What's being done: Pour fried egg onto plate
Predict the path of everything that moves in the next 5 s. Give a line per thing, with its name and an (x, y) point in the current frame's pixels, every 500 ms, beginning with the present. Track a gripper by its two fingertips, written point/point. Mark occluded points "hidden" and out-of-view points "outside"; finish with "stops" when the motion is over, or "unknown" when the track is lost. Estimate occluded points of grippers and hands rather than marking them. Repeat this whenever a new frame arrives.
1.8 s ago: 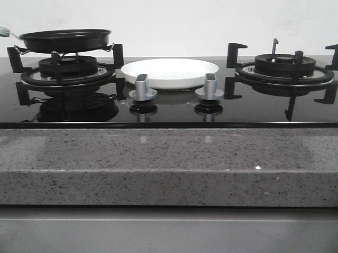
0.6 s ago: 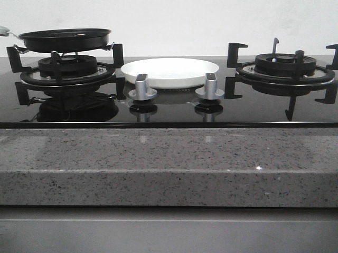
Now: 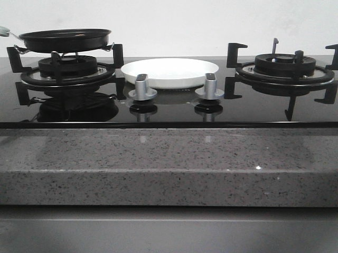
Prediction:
white plate: (170, 73) (170, 73) (170, 73) (170, 73) (170, 73) (170, 73) (170, 73) (172, 76) (170, 41) (172, 31) (180, 60)
robot's right gripper: outside outside outside outside (230, 21)/(254, 26) (212, 54)/(230, 58) (205, 66)/(220, 69) (212, 68)/(213, 68) (212, 37)/(213, 37) (220, 21)/(222, 22) (238, 52)/(240, 53)

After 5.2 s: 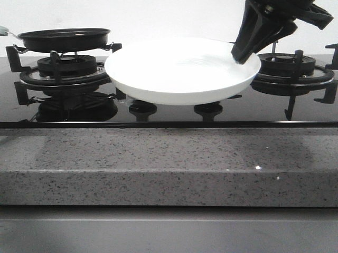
black frying pan: (63, 40) (63, 40) (63, 40) (63, 40) (63, 40) (63, 40) (66, 30) (69, 10) hidden (132, 2) (147, 3)
fried egg: hidden hidden hidden hidden hidden hidden (74, 30) (76, 10) hidden (141, 2) (148, 4)

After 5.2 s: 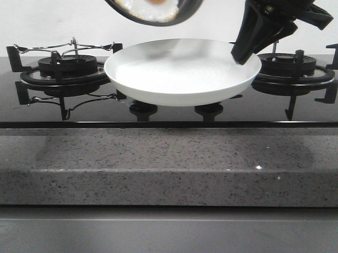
black frying pan: (152, 3) (156, 3) (160, 4) (164, 4) (161, 4) (120, 1) (95, 15) (70, 30) (68, 36) stops
fried egg: (150, 5) (154, 6) (157, 6) (161, 7) (161, 74) stops

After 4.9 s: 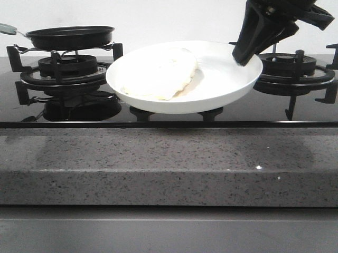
white plate: (184, 77) (183, 72) (184, 48) (184, 37) (176, 68) (173, 76) stops
fried egg: (161, 74) (159, 69) (162, 45) (165, 34) (162, 64) (160, 71) stops
robot's right gripper: (239, 54)/(241, 54) (239, 54)/(241, 54) (241, 14)/(242, 14) (225, 25)/(226, 26) (216, 59)/(218, 60) (209, 42)/(225, 47) outside outside outside outside outside

